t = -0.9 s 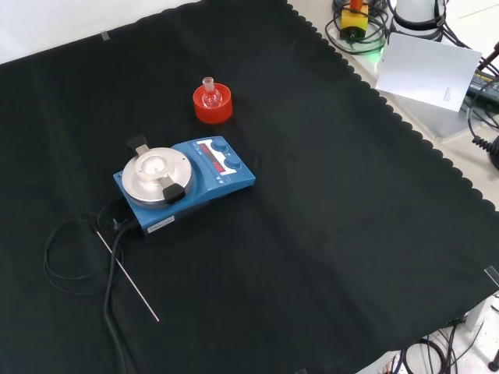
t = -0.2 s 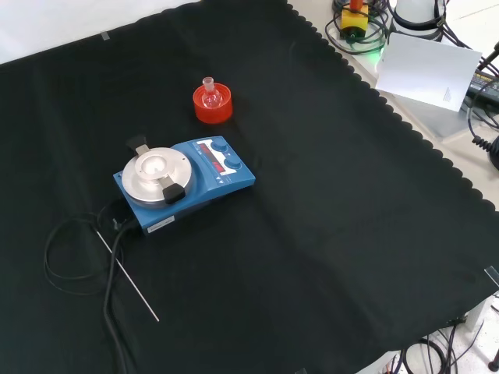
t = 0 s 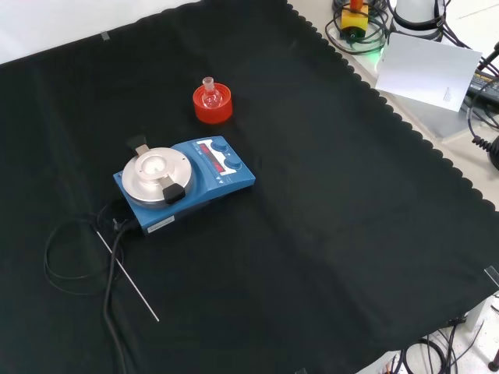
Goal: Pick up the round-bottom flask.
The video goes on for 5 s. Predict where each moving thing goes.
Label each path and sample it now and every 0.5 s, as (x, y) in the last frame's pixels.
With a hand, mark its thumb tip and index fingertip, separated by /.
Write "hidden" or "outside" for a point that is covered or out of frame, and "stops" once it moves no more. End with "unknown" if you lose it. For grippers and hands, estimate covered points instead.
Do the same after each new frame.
white robot hand: outside outside outside outside (208, 45)/(171, 37) (213, 61)/(179, 53) (217, 76)/(184, 69) (218, 81)/(186, 73) (220, 86)/(189, 79) (220, 89)/(191, 83) (218, 89)/(194, 84)

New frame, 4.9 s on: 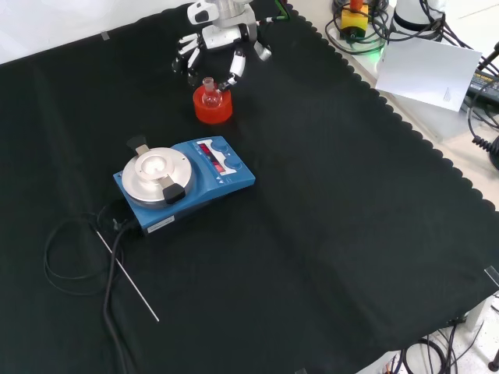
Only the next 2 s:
clear round-bottom flask: (211, 94) (210, 93) (209, 92) (207, 91) (206, 80)
white robot hand: (218, 90)/(193, 84) (217, 88)/(195, 83) (216, 86)/(196, 81) (214, 85)/(198, 79) (214, 74)/(196, 68)

